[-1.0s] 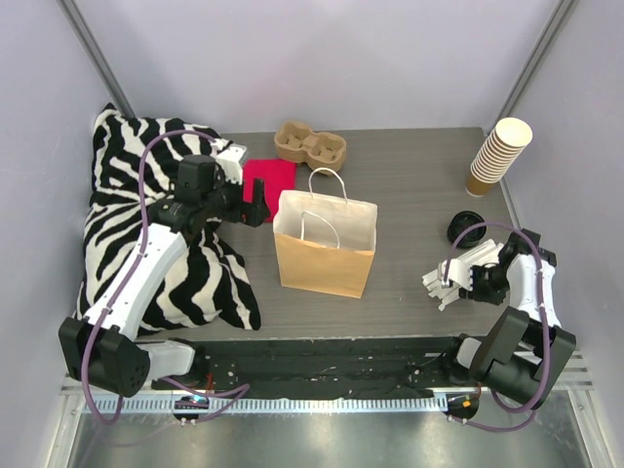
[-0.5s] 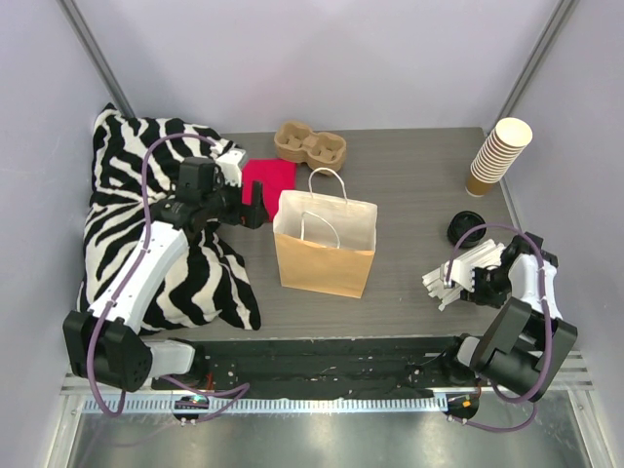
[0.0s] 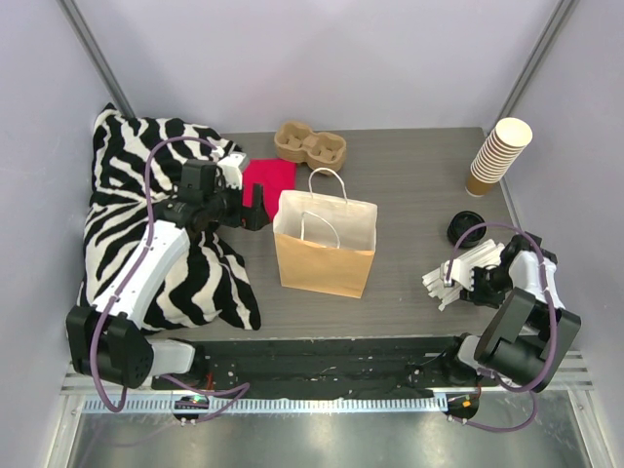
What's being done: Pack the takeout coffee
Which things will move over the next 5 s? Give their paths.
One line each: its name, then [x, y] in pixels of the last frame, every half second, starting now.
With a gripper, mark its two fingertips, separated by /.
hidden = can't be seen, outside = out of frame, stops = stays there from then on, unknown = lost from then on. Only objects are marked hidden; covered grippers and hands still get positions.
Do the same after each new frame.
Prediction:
white paper-wrapped straw: [470, 284] [470, 284] [470, 284] [470, 284] [467, 299] [463, 309] [459, 280] [408, 196] [358, 113] [324, 164] [317, 202]
robot's left gripper: [239, 213]/[268, 219] [241, 216]/[270, 222] [242, 217]/[271, 222] [243, 216]/[271, 221] [243, 213]/[271, 218] [242, 213]/[270, 218] [241, 204]/[270, 209] [216, 154]/[244, 152] [227, 135]/[250, 131] [225, 142]/[249, 139] [225, 147]/[249, 143]
robot's right gripper: [475, 303]/[476, 292] [477, 299]/[478, 287] [477, 296]/[477, 284] [474, 295]/[474, 284] [470, 305]/[470, 298] [465, 313]/[465, 313] [458, 276]/[458, 276] [432, 145]/[432, 144] [366, 107]/[367, 107] [316, 170]/[316, 170] [318, 200]/[318, 200]

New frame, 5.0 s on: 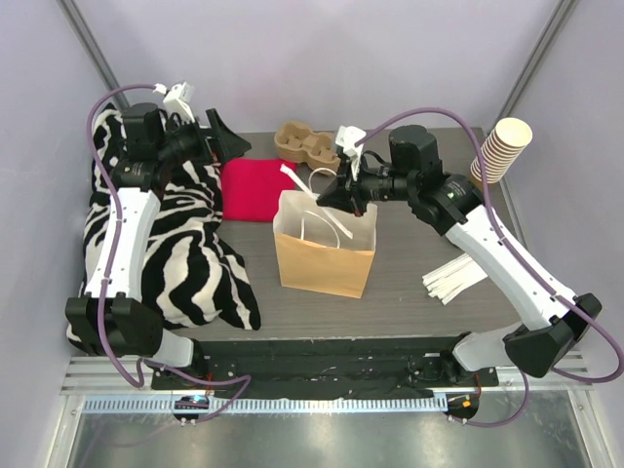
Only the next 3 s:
white paper-wrapped straw: [317, 201] [320, 225] [321, 234] hidden hidden hidden hidden
robot's left gripper: [225, 147]/[249, 143] [224, 152]/[249, 149] [223, 156]/[248, 152] [221, 159]/[247, 156] [210, 160]/[240, 162] [208, 166]/[237, 168] [206, 205]/[235, 205]
robot's right gripper: [318, 200]/[318, 200] [324, 227]/[325, 226] [328, 235]/[328, 232] [326, 226]/[329, 214] [324, 160]/[338, 138] [401, 127]/[432, 121] [403, 202]/[434, 199]

